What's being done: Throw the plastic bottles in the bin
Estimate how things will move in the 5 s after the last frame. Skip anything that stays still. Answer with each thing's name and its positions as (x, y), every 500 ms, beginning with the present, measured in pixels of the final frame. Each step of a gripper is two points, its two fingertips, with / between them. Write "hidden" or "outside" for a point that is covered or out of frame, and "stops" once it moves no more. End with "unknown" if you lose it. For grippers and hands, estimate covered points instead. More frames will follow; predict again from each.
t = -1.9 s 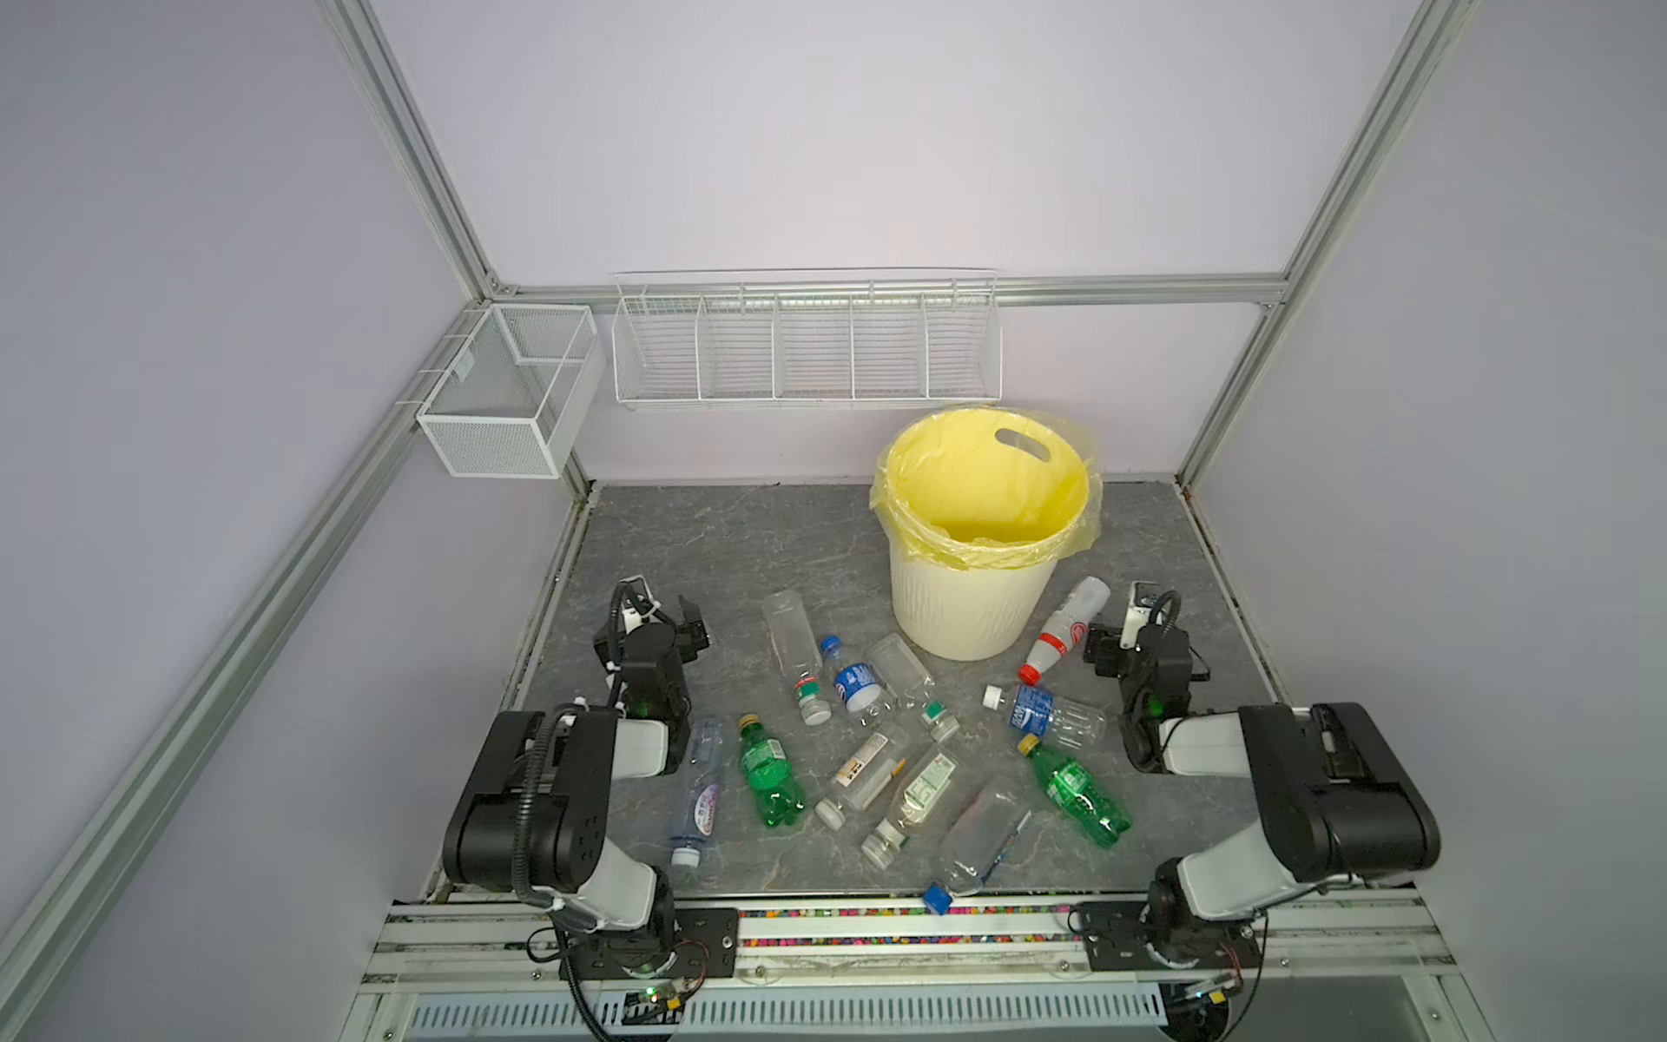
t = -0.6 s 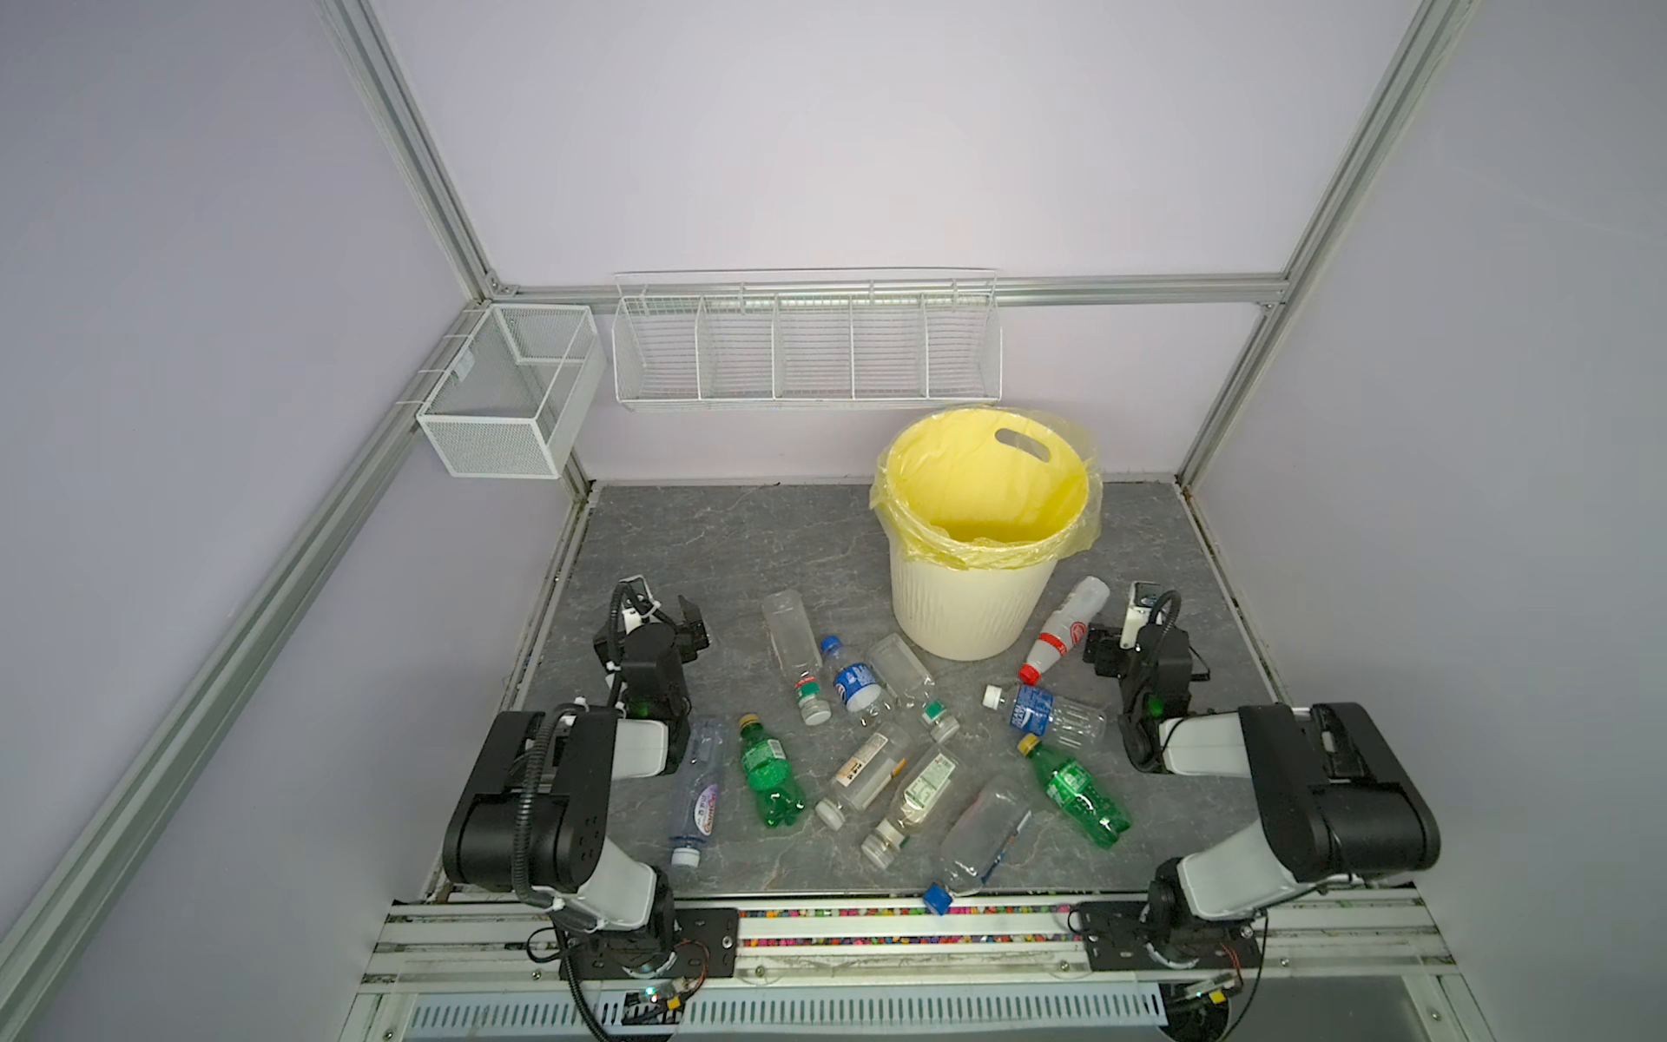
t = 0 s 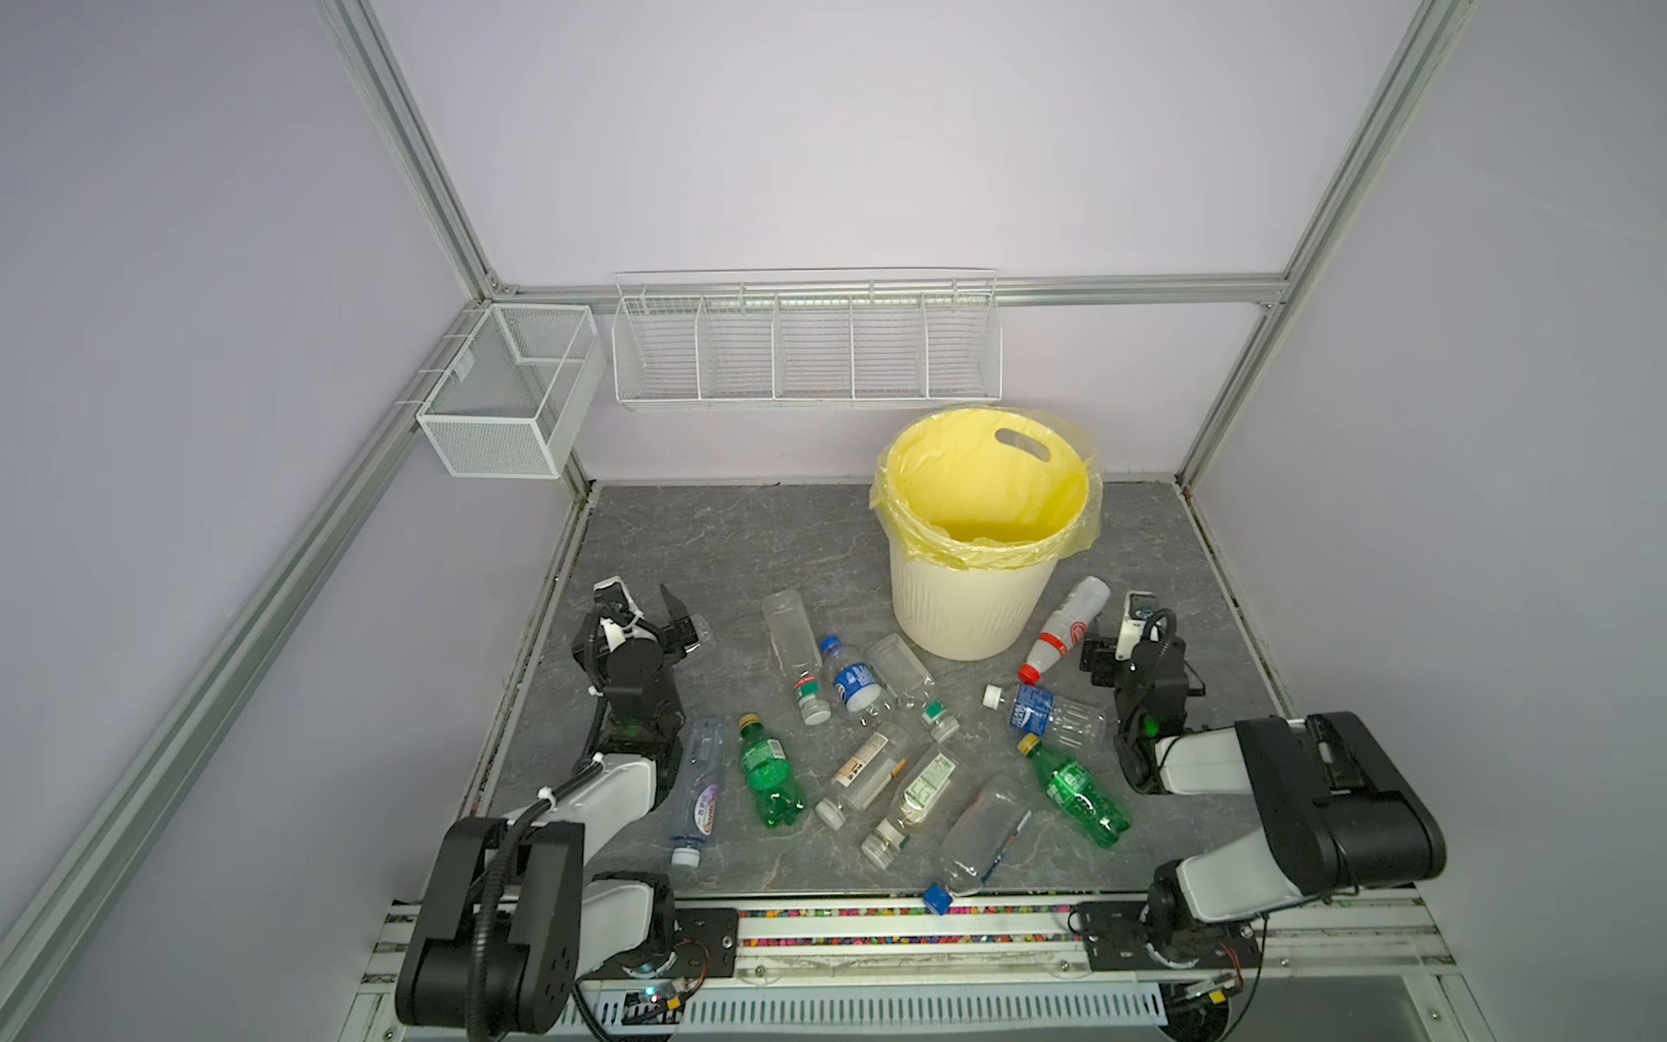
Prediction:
white bottle with red cap: (1065, 628) (1065, 628) (1065, 628) (1065, 628) (1065, 628) (1064, 628) (1061, 628) (1071, 628) (1110, 602) (1163, 560) (1174, 557)
left gripper: (602, 589)/(662, 584) (602, 555)/(677, 550) (709, 592)/(735, 626) (739, 612)/(751, 655) stops
right gripper: (1086, 638)/(1141, 630) (1115, 570)/(1149, 584) (1084, 640)/(1095, 680) (1067, 661)/(1072, 708) (1055, 664)/(1060, 711) (1048, 640)/(1058, 682) (1040, 634)/(1063, 669) (1050, 633)/(1076, 662) (1091, 612)/(1115, 643) (1130, 585)/(1147, 631) (1138, 593)/(1161, 657)

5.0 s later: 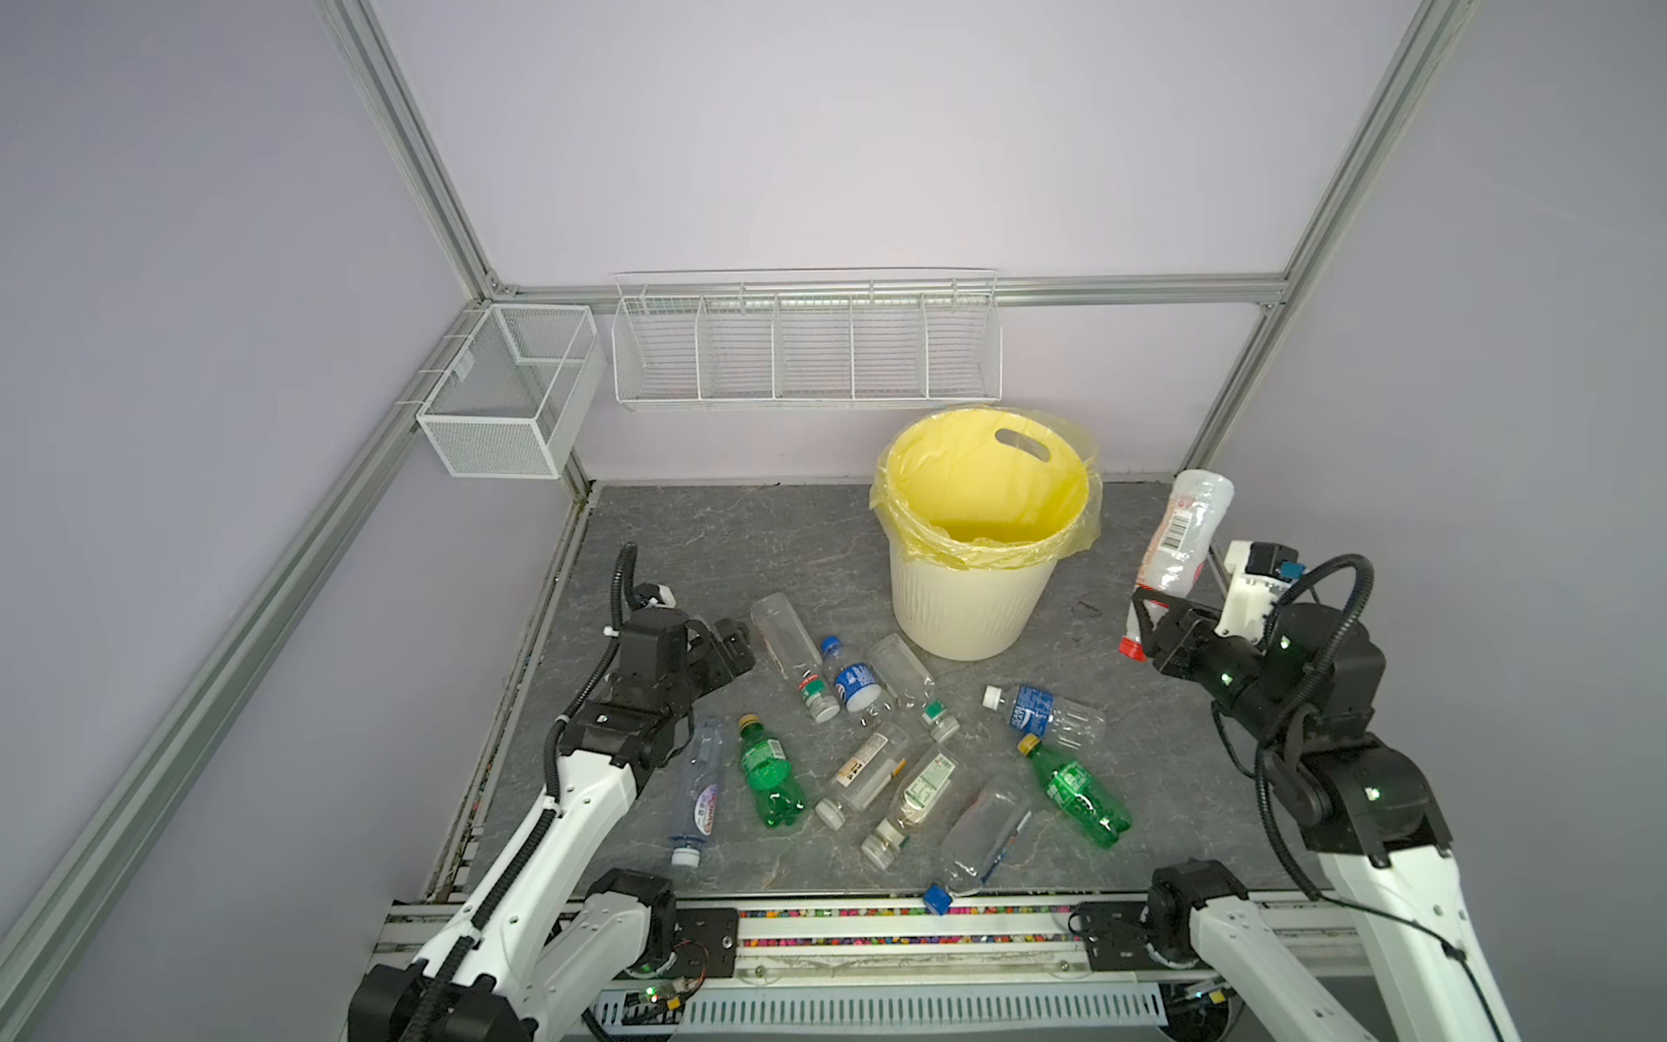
white bottle with red cap: (1175, 557) (1175, 607) (1161, 568) (1026, 514) hidden hidden hidden hidden hidden hidden hidden
left gripper: (742, 623)/(755, 664) (742, 623)/(753, 664) (742, 627)/(753, 669) (742, 630)/(753, 672) (738, 626)/(751, 666) (723, 623)/(740, 660) (700, 625)/(720, 659) (683, 617)/(693, 653) (683, 615)/(676, 660) (683, 618)/(666, 671) (679, 622)/(663, 676)
right gripper: (1138, 594)/(1162, 659) (1136, 643)/(1159, 711) (1124, 607)/(1148, 674) (1023, 471)/(1038, 523) (1056, 488)/(1067, 546) (1073, 567)/(1085, 627) (1079, 621)/(1094, 681) (1091, 645)/(1107, 707) (1096, 652)/(1111, 715) stops

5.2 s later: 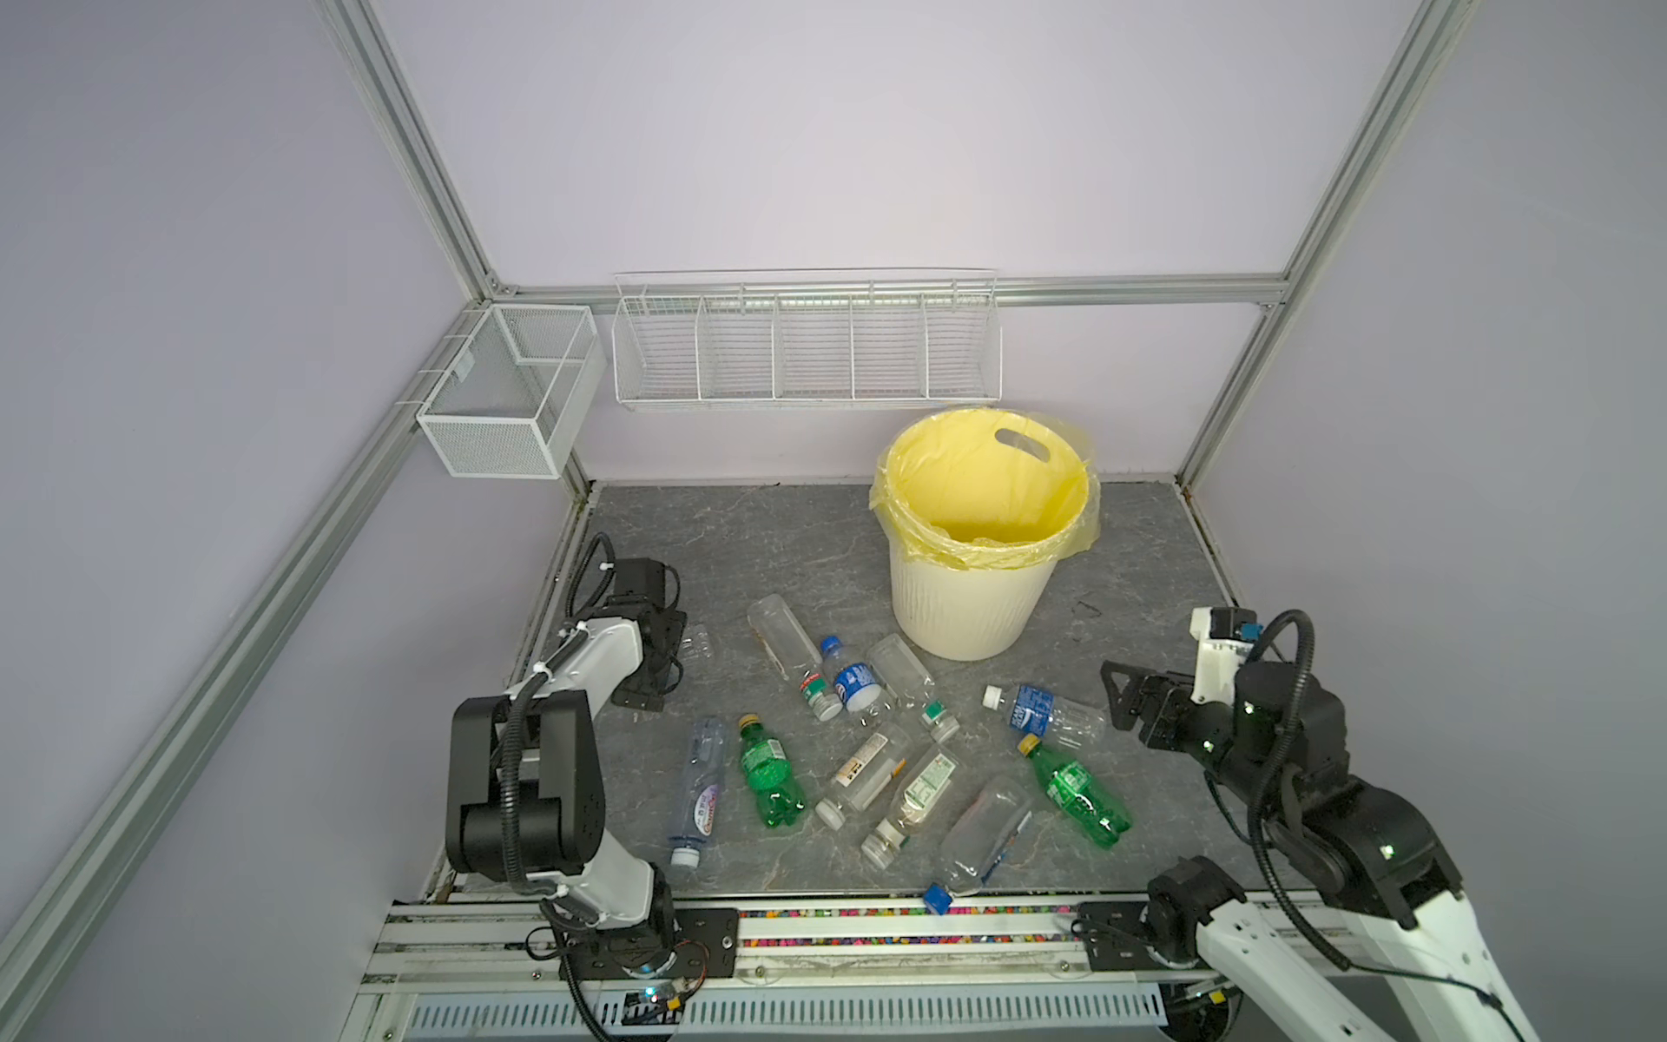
blue-label bottle with white cap: (662, 643) (659, 649) (660, 651) (666, 646) (677, 630) (703, 612) (727, 596) (744, 581) (779, 596) (830, 599) (867, 485)
left gripper: (677, 623)/(662, 677) (675, 626)/(654, 677) (679, 630)/(655, 676) (686, 629)/(661, 667) (694, 613)/(670, 649) (715, 592)/(693, 628) (742, 579)/(722, 615) (768, 572)/(750, 606) (806, 587)/(786, 630) (857, 593)/(833, 640) (917, 466)/(894, 515)
right gripper: (1102, 664)/(1117, 727) (1099, 671)/(1112, 730) (1096, 676)/(1109, 734) (1091, 683)/(1104, 741) (1087, 685)/(1097, 741) (1080, 682)/(1089, 734) (1076, 682)/(1084, 731) stops

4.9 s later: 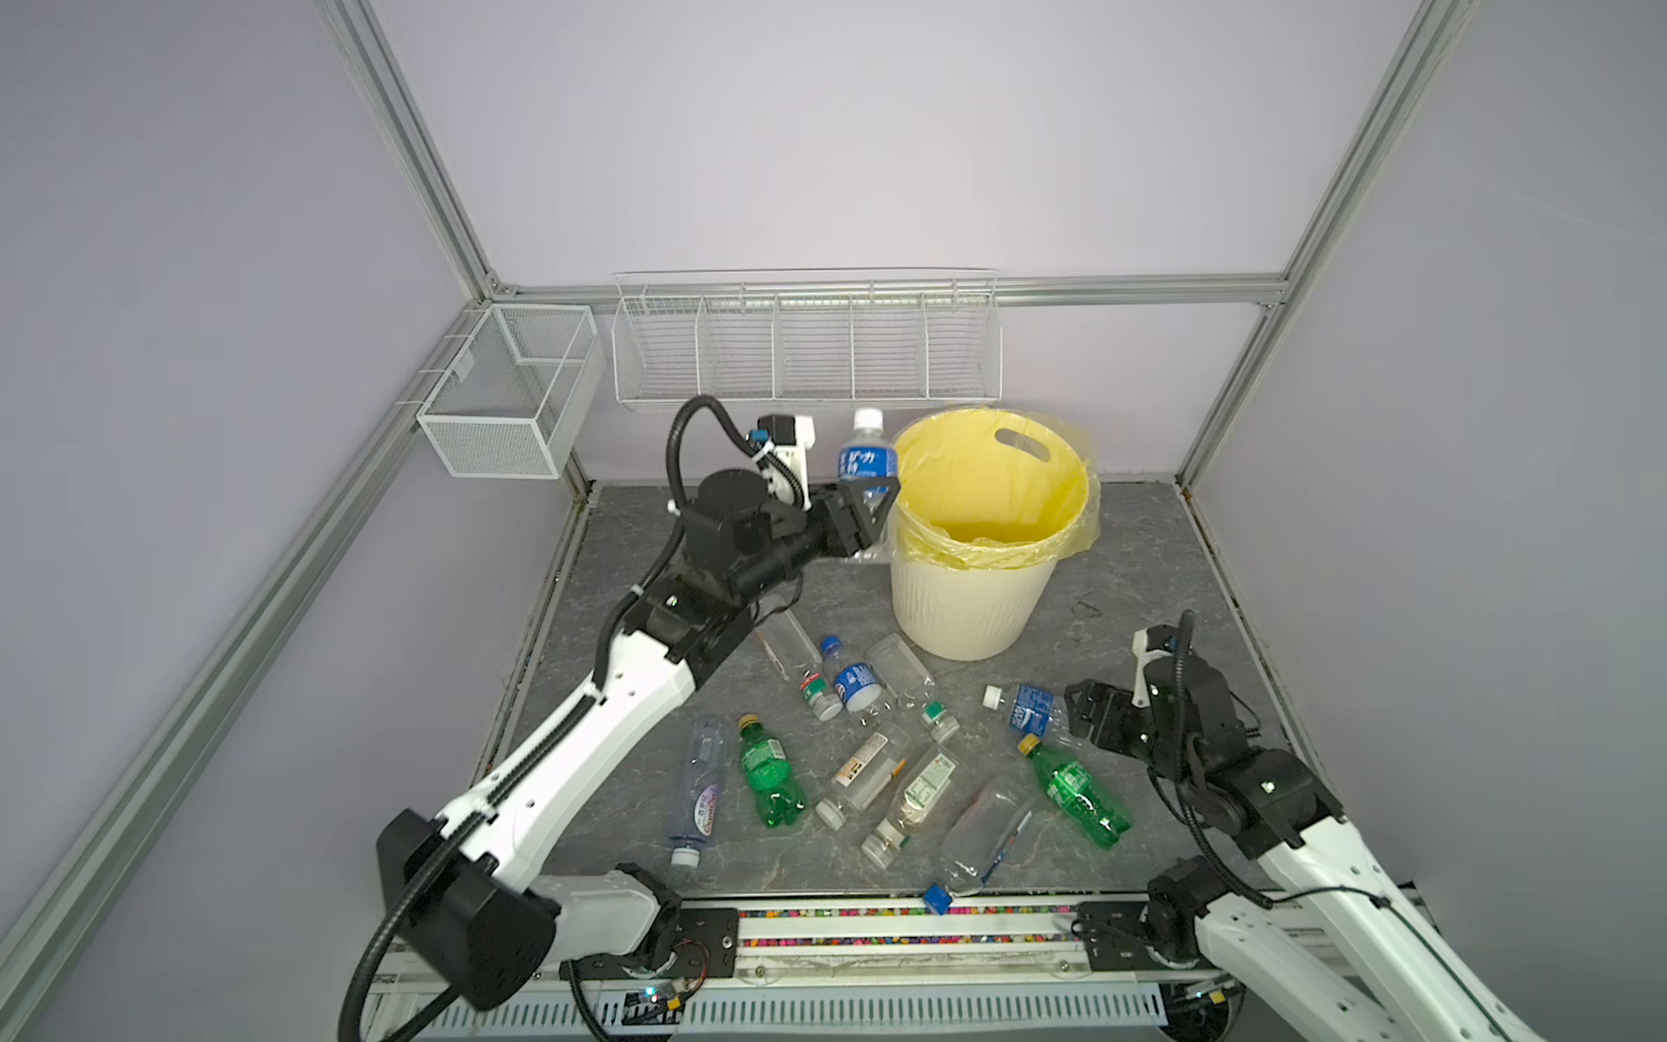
left gripper: (899, 482)/(875, 531) (990, 404)/(972, 448) (922, 463)/(913, 506) (855, 522)/(855, 564) (823, 573)/(823, 615) (804, 595)/(804, 636) (788, 610)/(788, 655) (784, 625)/(784, 672) stops
right gripper: (1065, 685)/(1073, 735) (1073, 685)/(1081, 735) (1071, 685)/(1079, 733) (1068, 685)/(1076, 732) (1063, 690)/(1068, 735) (1069, 714)/(1072, 756) (1055, 740)/(1059, 782) (1018, 755)/(1026, 800) (998, 771)/(1018, 813) (977, 784)/(1016, 821) (966, 799)/(1018, 831)

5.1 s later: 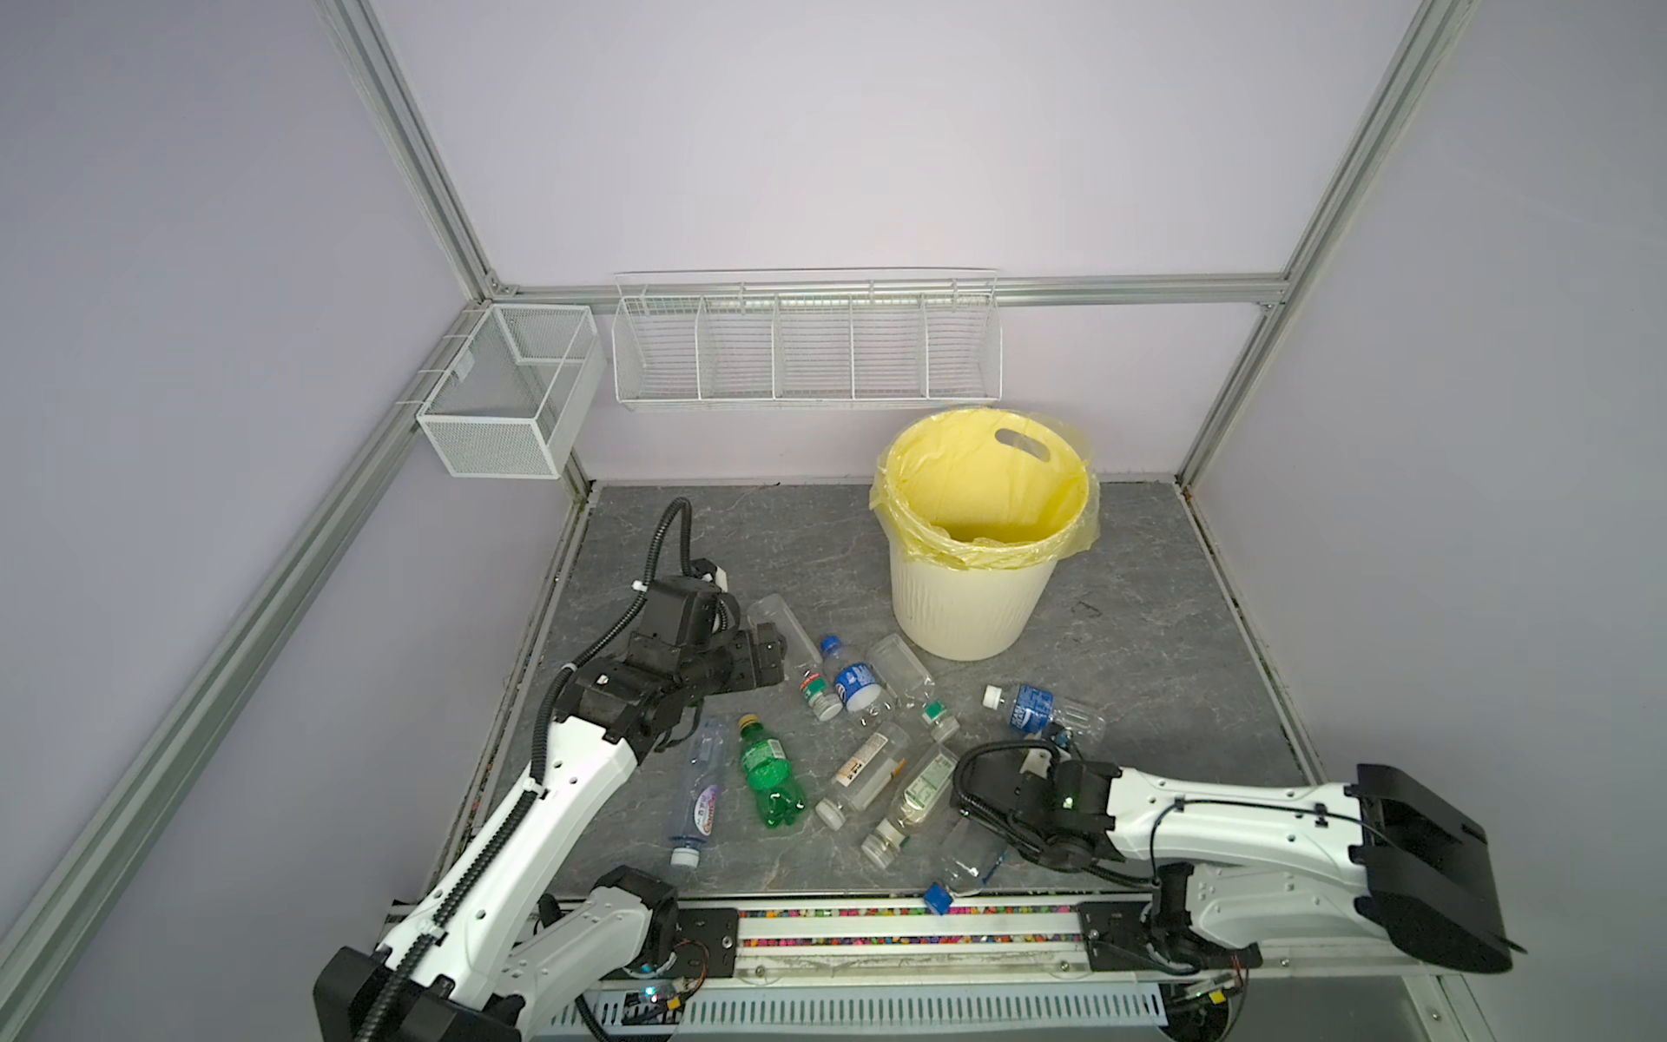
large clear bottle with blue cap: (979, 841) (979, 841) (987, 821) (1026, 778) (1068, 731) (1096, 673) (1119, 643) (1148, 660) (1127, 621) (1030, 485) (970, 541)
right gripper: (964, 802)/(1018, 834) (966, 797)/(1020, 824) (979, 772)/(1029, 799) (1017, 721)/(1064, 751) (1058, 667)/(1102, 700) (1087, 613)/(1123, 660) (1111, 585)/(1139, 652) (1141, 603)/(1166, 676) (1123, 560)/(1144, 632) (1048, 392)/(1058, 458) (1046, 434)/(1049, 490)

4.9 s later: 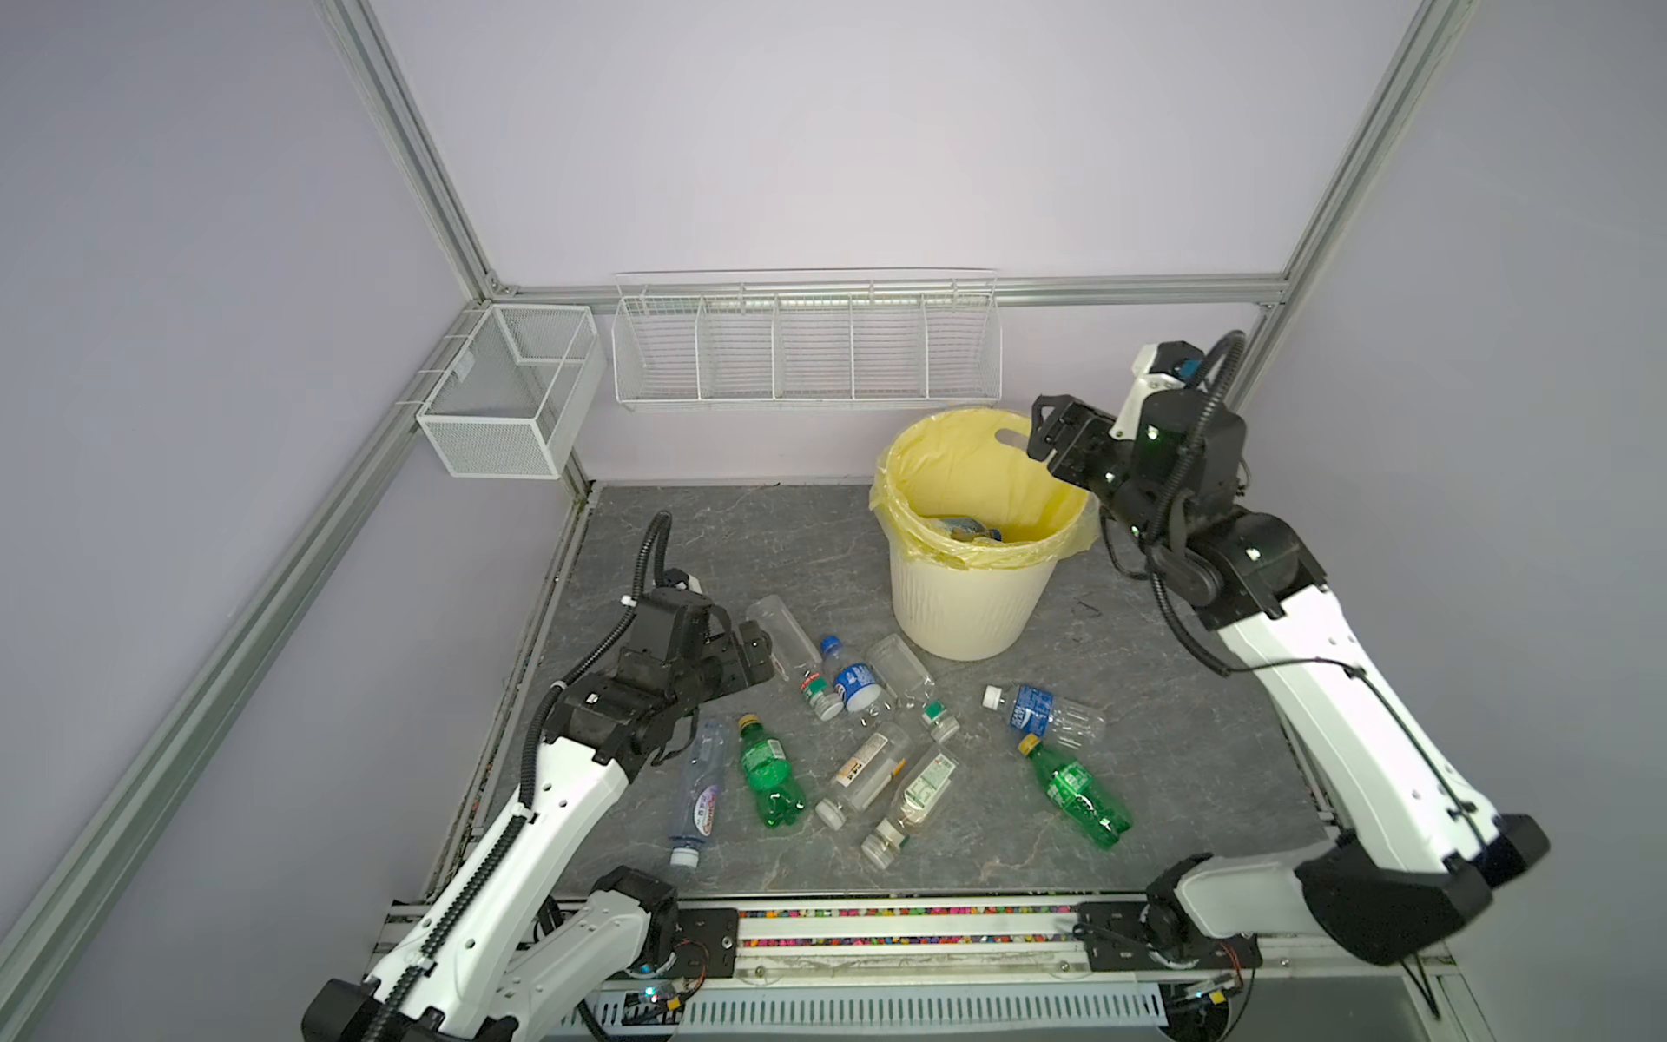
left gripper: (763, 628)/(771, 675) (750, 615)/(763, 659) (737, 645)/(754, 683) (729, 674)/(745, 711) (724, 703)/(737, 742) (706, 740)/(740, 747) (689, 762)/(733, 763) (685, 772)/(730, 768) (687, 774)/(731, 766) (690, 770)/(732, 759) (690, 763)/(729, 750)
right gripper: (1037, 401)/(1037, 456) (1073, 524)/(1084, 584) (1049, 585)/(1069, 641) (1037, 616)/(1060, 669) (1034, 628)/(1055, 677) (1037, 629)/(1057, 679) (1050, 635)/(1066, 684) (1058, 638)/(1074, 689) (1064, 640)/(1080, 697) (1065, 645)/(1080, 702) (1063, 654)/(1078, 706)

